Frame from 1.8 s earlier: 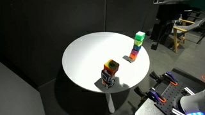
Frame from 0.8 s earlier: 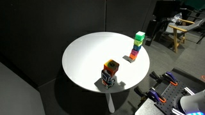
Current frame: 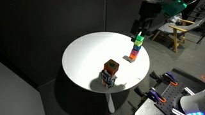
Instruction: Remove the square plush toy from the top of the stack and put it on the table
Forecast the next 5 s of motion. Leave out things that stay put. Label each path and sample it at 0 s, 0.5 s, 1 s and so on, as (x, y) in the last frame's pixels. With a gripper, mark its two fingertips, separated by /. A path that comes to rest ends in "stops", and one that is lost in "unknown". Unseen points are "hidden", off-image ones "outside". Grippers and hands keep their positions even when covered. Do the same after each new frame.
gripper: (142, 37)/(133, 42) (132, 37)/(122, 42) (129, 41)/(119, 46) (130, 43)/(121, 49) (129, 43)/(121, 49) (128, 44)/(120, 50) (122, 48)/(115, 55) (121, 51)/(113, 58) (120, 54)/(111, 61) (119, 57)/(111, 64) (118, 60)/(110, 67)

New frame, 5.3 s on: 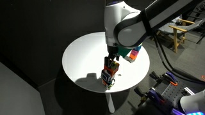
orange and yellow plush cube with number 6: (111, 67) (112, 68) (112, 68) (113, 66) (115, 62) (117, 58) (120, 56) (122, 59) (121, 62) (120, 62) (119, 62)
gripper: (118, 61)/(110, 68) (118, 61)/(111, 69) (116, 64)/(112, 68) (116, 62)/(114, 65) (119, 56)/(117, 59) (121, 53)/(118, 55) (123, 53)/(121, 55) (125, 55)/(123, 57) (124, 58)/(122, 60) (122, 59)/(120, 61) (121, 59)/(120, 61)

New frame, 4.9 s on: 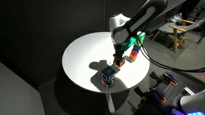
orange and yellow plush cube with number 6: (119, 62) (119, 62) (118, 63) (118, 65) (120, 66) stops
gripper: (122, 59)/(120, 61) (121, 59)/(120, 61) (120, 60)/(118, 62) (121, 62)/(119, 63) (122, 63)/(120, 65) (123, 62)/(119, 66) (123, 60)/(117, 66) (122, 58)/(116, 63) (121, 56)/(115, 61) (122, 55)/(114, 59) (125, 54)/(116, 58)

